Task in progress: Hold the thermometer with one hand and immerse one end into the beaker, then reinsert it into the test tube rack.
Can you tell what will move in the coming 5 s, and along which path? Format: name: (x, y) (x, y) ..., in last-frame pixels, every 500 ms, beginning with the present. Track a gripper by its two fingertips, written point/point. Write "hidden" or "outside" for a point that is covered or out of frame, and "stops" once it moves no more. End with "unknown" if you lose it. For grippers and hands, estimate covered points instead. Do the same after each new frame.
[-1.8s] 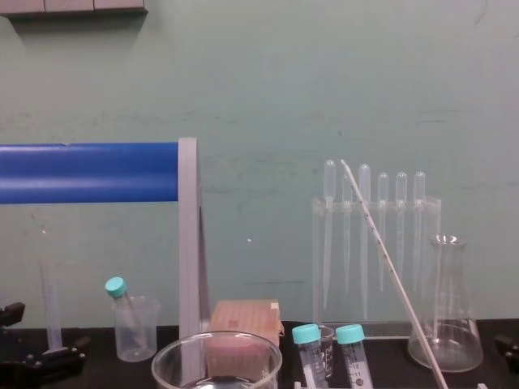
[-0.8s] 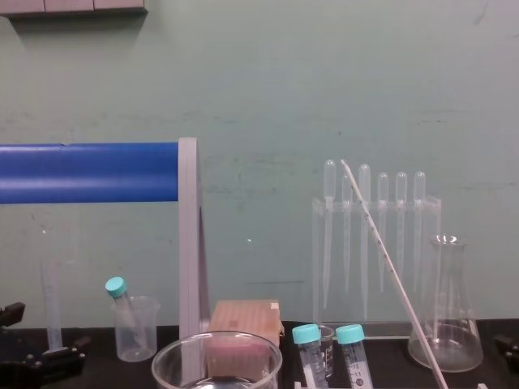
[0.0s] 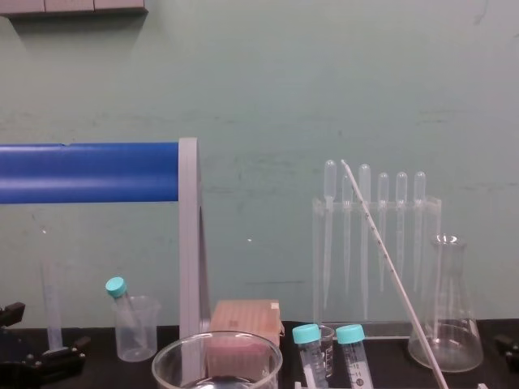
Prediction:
right black gripper: (499, 342)/(517, 332) (450, 265)/(487, 258) (402, 188)/(455, 184) (371, 178)/(429, 174) (352, 212)/(408, 206) (335, 242)/(389, 235) (334, 247)/(387, 240) (336, 248)/(387, 241) (346, 246)/(379, 242) (358, 245)/(371, 243) (364, 237)/(369, 236)

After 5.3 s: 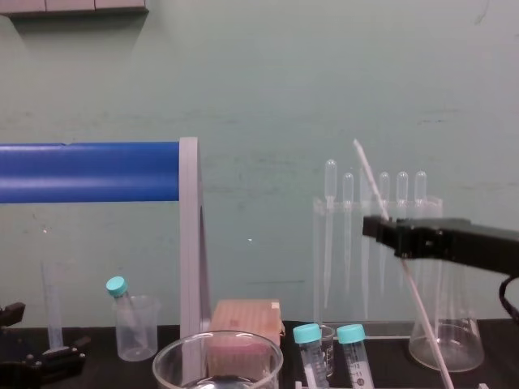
glass thermometer with red bulb: (414, 288) (411, 172) (340, 154) (268, 137) (231, 156) (216, 199) (202, 242) (200, 248) stops
right black gripper: (366, 226)/(371, 225) (373, 100)/(379, 100) (305, 66)/(310, 68) (237, 33)/(242, 36) (200, 54)/(205, 57) (183, 112)/(188, 113) (165, 169)/(171, 169) (164, 176)/(170, 175) stops

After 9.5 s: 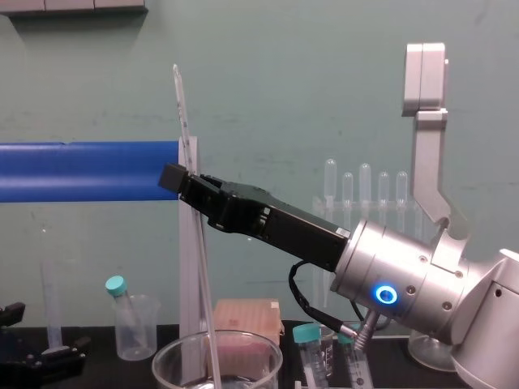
glass thermometer with red bulb: (200, 248) (200, 248) (200, 248) (208, 221) (257, 129) (341, 104) (433, 145) (478, 190) (461, 217) (455, 244) (453, 267)
right black gripper: (164, 176)/(170, 175) (164, 176)/(170, 175) (164, 176)/(170, 175) (175, 142)/(181, 143) (238, 48)/(243, 49) (326, 24)/(332, 25) (413, 64)/(420, 65) (455, 107)/(461, 108) (435, 139)/(442, 140) (425, 171)/(432, 172) (421, 199)/(427, 199)

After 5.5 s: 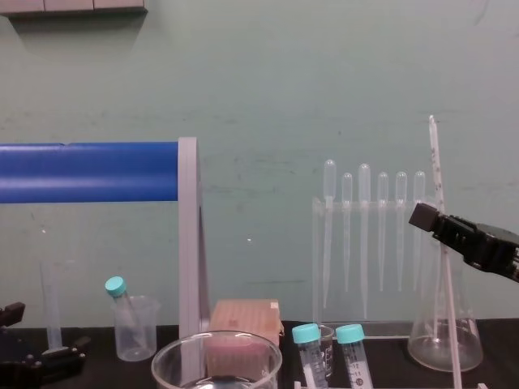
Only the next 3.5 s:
glass thermometer with red bulb: (448, 278) (448, 281) (440, 283) (428, 295) (425, 301) stops
right black gripper: (414, 214)/(421, 214) (414, 216)/(420, 216) (409, 215)/(422, 215) (400, 213)/(425, 215) (428, 220)/(454, 222) (482, 233)/(501, 234) (505, 276)/(517, 274) (507, 300)/(517, 297)

